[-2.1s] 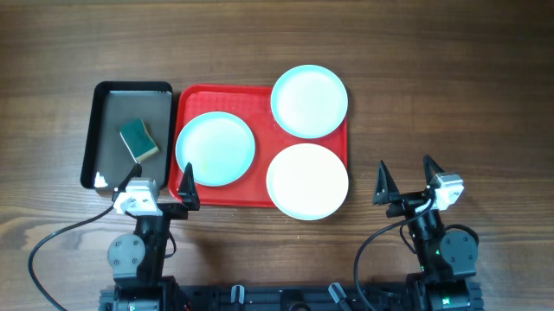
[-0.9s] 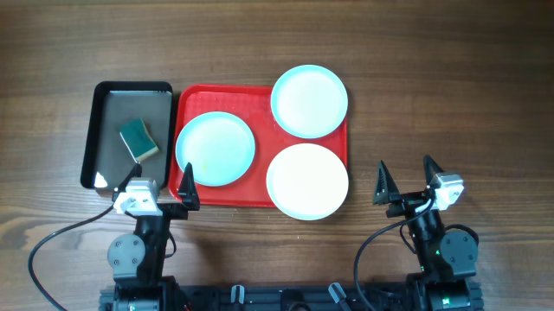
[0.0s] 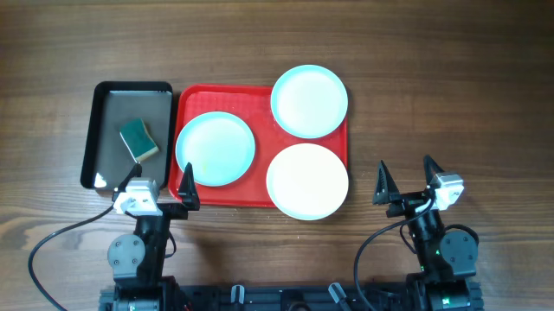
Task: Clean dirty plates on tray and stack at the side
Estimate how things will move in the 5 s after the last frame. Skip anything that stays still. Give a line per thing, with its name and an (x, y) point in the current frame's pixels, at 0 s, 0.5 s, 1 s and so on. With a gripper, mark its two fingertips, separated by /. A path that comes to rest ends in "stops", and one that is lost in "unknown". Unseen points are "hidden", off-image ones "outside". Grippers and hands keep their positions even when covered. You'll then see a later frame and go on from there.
robot's left gripper: (141, 164)/(186, 164) (139, 161)/(185, 162) (126, 136)/(176, 131) (151, 138)/(194, 127) (140, 128)/(182, 113) (108, 130)/(151, 108) (100, 133)/(140, 109) (113, 135)/(148, 115) (130, 128)/(149, 117) (132, 137)/(146, 129) (138, 142)/(147, 136)
robot's right gripper: (382, 162)/(424, 157) (385, 159)/(430, 151) (374, 122)/(419, 114) (354, 100)/(393, 97) (298, 112)/(321, 109) (255, 131)/(268, 129) (249, 140)/(259, 138) (251, 141)/(252, 141) stops

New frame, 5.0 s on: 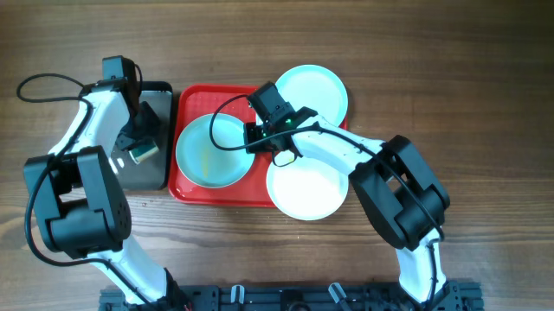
green and yellow sponge: (139, 143) (139, 143) (139, 143) (140, 144) (140, 145) (140, 146) (140, 147) (139, 148) (138, 149) (140, 146) (154, 130)
robot's left gripper: (138, 142)/(148, 135) (130, 144)/(143, 135) (137, 142)/(145, 136) (140, 142)/(145, 139) (139, 144)/(149, 138) (126, 140)/(149, 128) (135, 147)/(149, 139) (128, 148)/(139, 141) (135, 148)/(143, 143) (141, 149)/(141, 149) (155, 125)/(155, 125)
robot's right gripper: (251, 141)/(252, 141) (251, 141)/(251, 141) (251, 141)/(251, 141) (251, 141)/(251, 141) (251, 141)/(251, 141) (251, 141)/(251, 141) (251, 141)/(251, 141) (251, 141)/(251, 141) (251, 141)/(251, 141) (251, 141)/(251, 141) (263, 136)/(263, 136)

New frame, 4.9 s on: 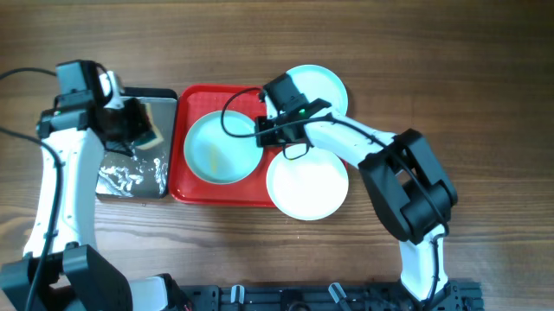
green and yellow sponge: (145, 127) (186, 144) (212, 155) (238, 162) (214, 144) (212, 152) (211, 159) (209, 167) (206, 164) (202, 161) (217, 155)
light teal plate: (223, 147) (226, 147) (228, 147) (226, 149) (222, 146) (220, 150) (219, 154) (217, 158) (217, 157) (217, 156) (218, 152)
robot's left gripper: (143, 125)/(143, 125) (202, 133)/(202, 133) (215, 148)/(215, 148) (240, 155)/(240, 155) (207, 134)/(207, 134) (248, 140)/(248, 140) (206, 142)/(206, 142) (210, 163)/(210, 163) (251, 143)/(251, 143) (205, 137)/(205, 137) (219, 162)/(219, 162)
robot's right gripper: (259, 138)/(259, 138) (263, 137)/(263, 137) (262, 138)/(262, 138) (260, 140)/(260, 140) (257, 142)/(257, 142) (256, 144)/(257, 144) (253, 145)/(254, 145) (252, 147)/(253, 147) (260, 138)/(260, 138) (253, 144)/(254, 144) (253, 145)/(253, 145)

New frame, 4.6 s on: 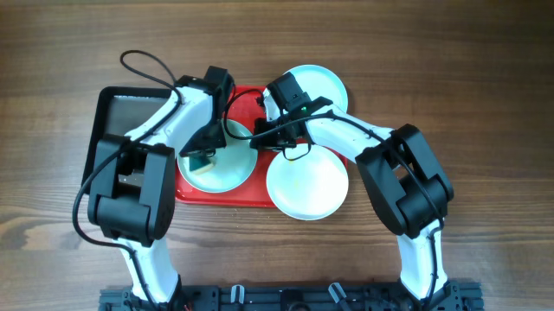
green and yellow sponge: (201, 161) (222, 153) (234, 149) (219, 155) (220, 161) (233, 159) (234, 143) (224, 156) (230, 147) (218, 150) (222, 143)
robot's left gripper: (199, 148)/(199, 148) (226, 157)/(226, 157) (237, 138)/(237, 138) (210, 150)/(210, 150) (220, 155)/(220, 155) (236, 155)/(236, 155) (230, 133)/(230, 133) (208, 151)/(208, 151) (245, 133)/(245, 133) (194, 148)/(194, 148) (234, 140)/(234, 140)

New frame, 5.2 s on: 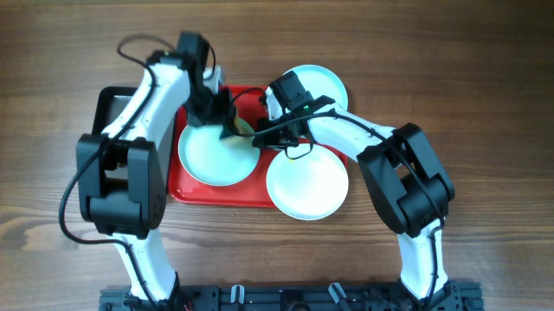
green and yellow sponge: (230, 131) (214, 115) (201, 103) (199, 103) (198, 103) (198, 103) (199, 103) (199, 105) (206, 105) (211, 105) (213, 105)
light teal plate: (219, 148) (245, 139) (271, 127) (270, 109) (269, 100) (267, 102) (271, 108) (315, 87) (361, 111) (397, 131) (392, 136)
robot's left gripper: (229, 118)/(229, 118) (205, 93)/(205, 93) (198, 93)/(198, 93) (195, 92)/(195, 92) (195, 92)/(195, 92) (195, 92)/(195, 92) (195, 93)/(195, 93) (195, 96)/(195, 96) (207, 96)/(207, 96) (208, 95)/(208, 95) (212, 95)/(212, 95)
robot's right gripper: (255, 144)/(255, 144) (271, 132)/(271, 132) (301, 113)/(301, 113) (303, 101)/(304, 101) (299, 102)/(300, 102) (298, 104)/(298, 103) (285, 115)/(285, 115) (361, 86)/(362, 86) (444, 126)/(444, 126) (429, 149)/(433, 152) (408, 128)/(424, 136)

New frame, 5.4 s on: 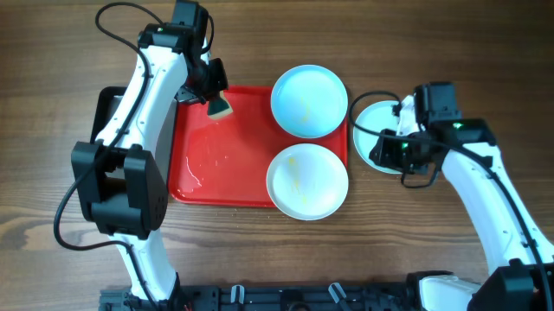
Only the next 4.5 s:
white plate: (307, 181) (305, 181) (303, 181) (272, 183) (265, 184) (265, 184) (264, 185) (247, 171) (223, 152) (222, 152)
robot's right gripper: (372, 156)/(383, 159) (347, 172)/(357, 173) (343, 178)/(343, 178) (311, 178)/(311, 178) (283, 166)/(287, 166) (303, 167)/(310, 167) (302, 181)/(309, 180) (279, 156)/(279, 156) (257, 145)/(269, 146) (256, 142)/(264, 140)

